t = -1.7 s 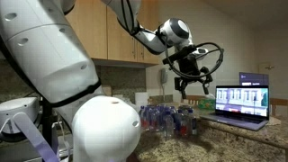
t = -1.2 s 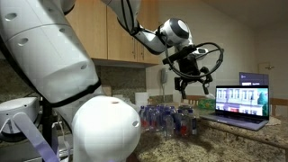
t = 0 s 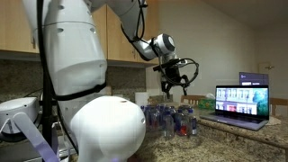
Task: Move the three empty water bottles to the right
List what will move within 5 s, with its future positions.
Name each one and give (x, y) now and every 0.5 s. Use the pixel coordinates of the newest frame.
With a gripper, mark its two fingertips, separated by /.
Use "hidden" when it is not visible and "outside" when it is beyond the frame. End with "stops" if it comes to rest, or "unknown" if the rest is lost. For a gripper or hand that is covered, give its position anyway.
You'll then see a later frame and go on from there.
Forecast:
clear plastic bottle with blue cap: (169, 125) (169, 125) (169, 125) (169, 125) (169, 125) (168, 125) (169, 122) (177, 114) (185, 107) (200, 106) (212, 111)
gripper: (186, 96)/(170, 99) (181, 96)/(169, 97) (176, 105)/(165, 105) (174, 110)/(162, 110) (174, 117)/(162, 116) (172, 117)/(165, 116) (170, 115)/(165, 114) (173, 105)/(169, 105) (184, 95)/(179, 95) (202, 93)/(197, 94) (215, 96)/(208, 96)

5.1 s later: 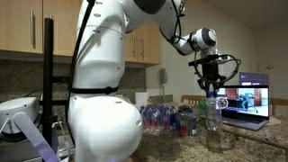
clear plastic bottle with blue cap: (214, 112) (228, 125) (243, 139) (248, 143) (253, 146) (256, 149) (260, 151) stops
gripper: (216, 97)/(209, 98) (231, 108)/(223, 108) (245, 120)/(237, 118) (255, 126)/(246, 124) (258, 130)/(249, 127) (259, 131)/(245, 127) (264, 130)/(239, 123) (262, 123)/(237, 118) (227, 87)/(209, 88) (195, 87)/(183, 89) (197, 86)/(184, 88)

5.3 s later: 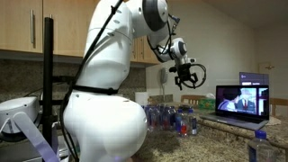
gripper: (194, 89)/(182, 90) (185, 104)/(175, 104) (186, 101)/(176, 100) (184, 98)/(174, 98) (182, 107)/(172, 105) (184, 104)/(172, 104) (184, 101)/(172, 101) (184, 105)/(173, 105) (186, 111)/(175, 110) (183, 113)/(178, 112) (183, 113)/(179, 113)

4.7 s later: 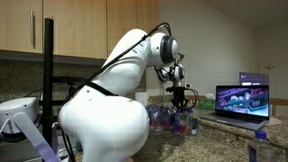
clear Fiji bottle with blue cap: (180, 123) (180, 123) (180, 123) (180, 123) (180, 123) (179, 121) (179, 120) (187, 126) (206, 140) (223, 146) (229, 146)
gripper: (182, 113)/(179, 113) (183, 113)/(178, 112) (184, 112)/(174, 111) (182, 114)/(173, 113) (181, 115)/(177, 114) (181, 115)/(177, 114) (179, 110)/(175, 110) (185, 112)/(181, 112) (208, 126)/(202, 124) (229, 136)/(220, 134) (231, 130)/(223, 128)

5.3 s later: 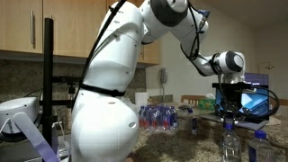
clear Fiji bottle with blue cap: (231, 146) (236, 154) stops
gripper: (233, 129)/(225, 128) (233, 129)/(225, 128) (232, 129)/(225, 128) (237, 131)/(224, 128) (252, 142)/(229, 135) (284, 147)/(253, 139) (281, 147)/(250, 140) (270, 144)/(241, 138) (219, 122)/(203, 120) (217, 109)/(202, 109) (215, 111)/(198, 109)

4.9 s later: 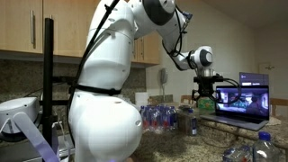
clear plastic bottle with blue cap: (265, 152) (265, 152) (265, 152) (265, 152) (265, 152) (266, 152) (253, 149) (249, 152) (257, 152) stops
gripper: (215, 108)/(198, 107) (219, 125)/(200, 121) (218, 125)/(199, 121) (217, 132)/(198, 127) (227, 139)/(207, 133) (236, 146)/(215, 139) (226, 138)/(208, 132) (224, 132)/(208, 127) (225, 133)/(210, 127) (222, 141)/(208, 134) (220, 152)/(207, 142)

